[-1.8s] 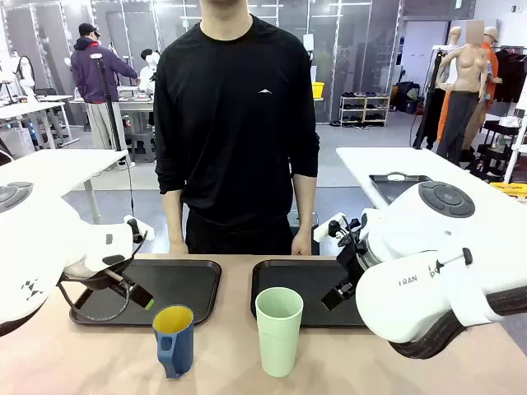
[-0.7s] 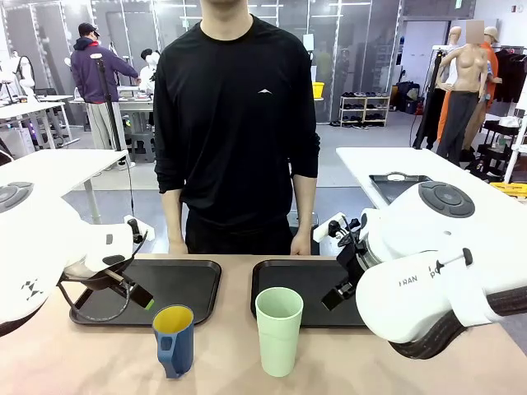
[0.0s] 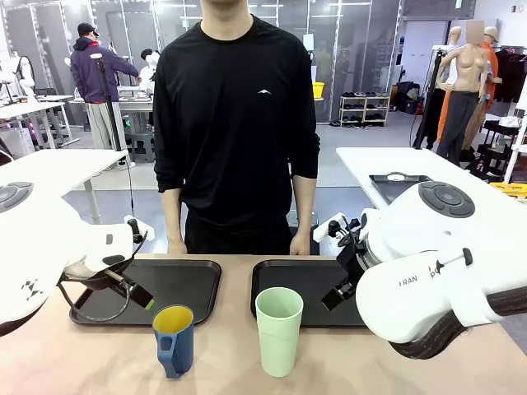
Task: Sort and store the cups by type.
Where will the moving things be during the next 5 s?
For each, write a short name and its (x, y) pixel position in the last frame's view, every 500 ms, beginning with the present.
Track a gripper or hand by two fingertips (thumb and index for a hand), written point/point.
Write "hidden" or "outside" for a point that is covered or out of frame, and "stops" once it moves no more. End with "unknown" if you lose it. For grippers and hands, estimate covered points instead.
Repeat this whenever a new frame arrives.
hand on the left: (186, 262)/(180, 274) (186, 262)/(180, 274) (187, 262)/(182, 274) (188, 262)/(182, 274) (188, 262)/(183, 274) (189, 262)/(183, 274) (188, 262)/(182, 274) (186, 261)/(180, 274) (184, 261)/(179, 273) (176, 260)/(171, 272) (168, 259)/(163, 271)
hand on the right: (291, 258)/(297, 268) (291, 258)/(297, 268) (291, 257)/(297, 268) (291, 257)/(298, 267) (291, 257)/(298, 267) (290, 256)/(297, 267) (288, 255)/(295, 265) (281, 247)/(288, 256) (267, 230)/(274, 236) (256, 222)/(270, 237) (246, 214)/(266, 238)
robot's left gripper: (149, 305)/(123, 287) (148, 303)/(122, 285) (153, 269)/(121, 254) (141, 255)/(101, 246) (142, 255)/(102, 245) (122, 249)/(82, 237) (101, 256)/(63, 247) (87, 277)/(49, 272) stops
robot's right gripper: (355, 284)/(328, 304) (355, 281)/(326, 301) (352, 246)/(316, 266) (362, 222)/(318, 241) (366, 226)/(322, 246) (380, 212)/(337, 229) (413, 220)/(373, 233) (423, 250)/(386, 259) (423, 259)/(386, 266) stops

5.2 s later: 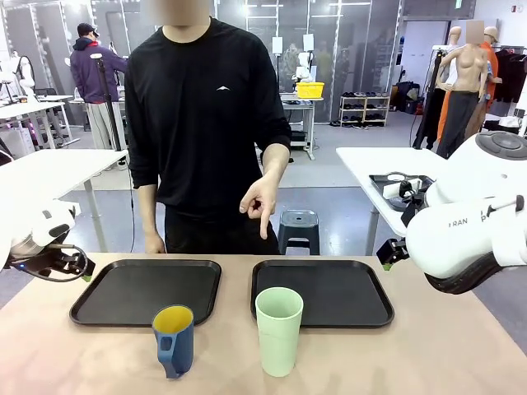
hand on the left: (165, 258)/(160, 271) (174, 258)/(168, 271) (181, 258)/(175, 271) stops
hand on the right: (242, 211)/(264, 239) (249, 214)/(270, 243) (254, 217)/(275, 247) (253, 218)/(274, 248) (253, 219)/(273, 251) (253, 221)/(273, 253) (252, 221)/(273, 253) (250, 222)/(270, 254) stops
robot's right gripper: (423, 259)/(386, 266) (423, 259)/(386, 266) (423, 256)/(386, 265) (408, 245)/(391, 273) (412, 251)/(417, 288) (411, 246)/(419, 283) (405, 256)/(414, 293) (358, 271)/(363, 306) (337, 279)/(340, 312) (324, 290)/(325, 321) (321, 291)/(323, 320)

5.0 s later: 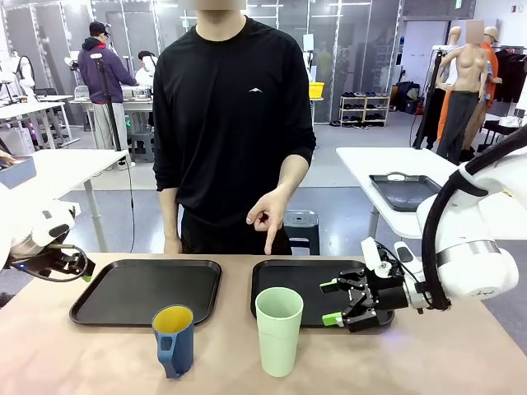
light green cup: (279, 331) (279, 331) (279, 331) (279, 331) (278, 331) (277, 332) (277, 332) (276, 332) (275, 332) (276, 327) (280, 314)
hand on the right: (249, 222)/(268, 254) (248, 223)/(267, 255) (248, 224)/(267, 255) (247, 225)/(266, 256) (246, 225)/(265, 257) (247, 225)/(266, 256) (246, 225)/(266, 256) (247, 225)/(266, 256) (248, 225)/(265, 256) (261, 233)/(253, 225) (274, 246)/(276, 248)
robot's right gripper: (321, 291)/(323, 320) (319, 293)/(321, 321) (305, 308)/(312, 339) (297, 318)/(305, 351) (287, 306)/(294, 337) (280, 314)/(288, 346) (270, 321)/(279, 353) (266, 325)/(275, 356) (260, 333)/(265, 351) (262, 326)/(270, 354) (264, 308)/(271, 338)

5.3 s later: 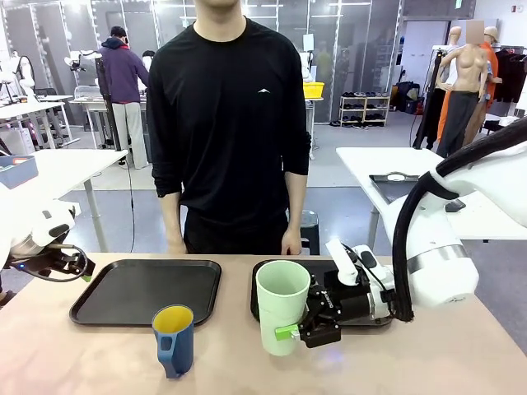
light green cup: (282, 306) (282, 306) (282, 306) (282, 306) (282, 306) (282, 306) (290, 297) (311, 267) (325, 242) (328, 242) (328, 249)
hand on the left: (186, 264)/(180, 276) (185, 264)/(180, 276) (185, 263)/(179, 276) (183, 262)/(177, 274) (176, 260)/(170, 273) (168, 259)/(163, 272) (169, 260)/(164, 272) (176, 260)/(170, 272) (181, 261)/(175, 273) stops
hand on the right: (282, 254)/(289, 261) (283, 254)/(289, 261) (283, 254)/(290, 262) (266, 204)/(278, 212) (260, 200)/(275, 220) (259, 213)/(275, 244) (257, 214)/(274, 244) (261, 216)/(275, 247) stops
robot's right gripper: (267, 302)/(275, 333) (268, 302)/(275, 333) (268, 302)/(275, 333) (268, 302)/(275, 333) (268, 302)/(275, 333) (268, 302)/(275, 333) (274, 298)/(280, 328) (299, 263)/(302, 287) (316, 237)/(317, 256) (319, 236)/(319, 253) (319, 247)/(319, 263)

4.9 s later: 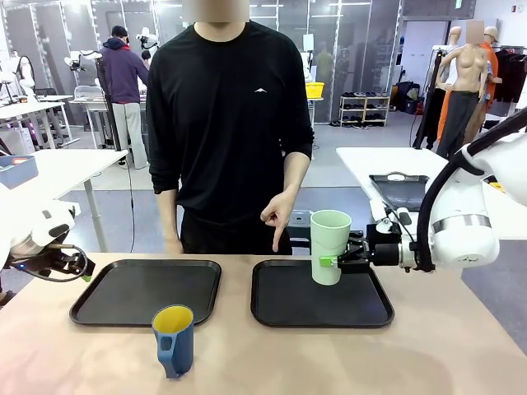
light green cup: (329, 246) (325, 258) (323, 264) stops
hand on the left: (183, 262)/(177, 274) (183, 262)/(177, 274) (183, 262)/(177, 274) (183, 262)/(177, 274) (183, 262)/(177, 274) (183, 262)/(178, 274) (184, 261)/(178, 274) (184, 260)/(178, 273) (185, 250)/(178, 261) (187, 233)/(179, 241) (169, 114)/(163, 95)
hand on the right: (263, 219)/(275, 251) (261, 219)/(274, 251) (267, 226)/(278, 252) (276, 237)/(286, 255) (285, 248)/(293, 257) (290, 254)/(297, 260) (289, 254)/(296, 261) (288, 254)/(295, 261) (288, 254)/(295, 261) (288, 254)/(296, 261) (287, 253)/(294, 256)
robot's right gripper: (320, 244)/(319, 260) (317, 257)/(316, 272) (315, 265)/(313, 279) (315, 265)/(312, 280) (316, 266)/(314, 283) (323, 269)/(321, 286) (343, 270)/(340, 287) (363, 266)/(360, 284) (362, 267)/(360, 284) (362, 267)/(360, 284) (368, 269)/(365, 288)

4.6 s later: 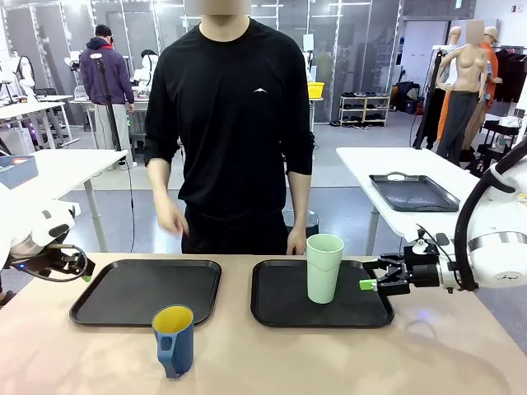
hand on the left: (187, 230)/(179, 237) (165, 86)/(159, 60) (198, 235)/(174, 271) (199, 239)/(176, 276) (200, 243)/(178, 281) (203, 244)/(179, 281) (204, 245)/(179, 282) (205, 246)/(179, 283) stops
hand on the right: (288, 254)/(296, 261) (287, 253)/(294, 255) (282, 241)/(287, 245) (280, 242)/(284, 247) (281, 244)/(285, 249) (293, 252)/(300, 255) (295, 252)/(302, 256) (297, 253)/(303, 256) stops
robot's left gripper: (88, 278)/(50, 274) (88, 278)/(50, 274) (88, 278)/(50, 274) (88, 278)/(50, 274) (88, 278)/(50, 274) (83, 280)/(47, 273) (60, 303)/(46, 274) (66, 311)/(77, 275) (65, 314)/(77, 277) (70, 311)/(84, 274) (101, 311)/(119, 273)
robot's right gripper: (362, 267)/(360, 284) (374, 270)/(371, 291) (408, 285)/(409, 315) (428, 290)/(436, 323) stops

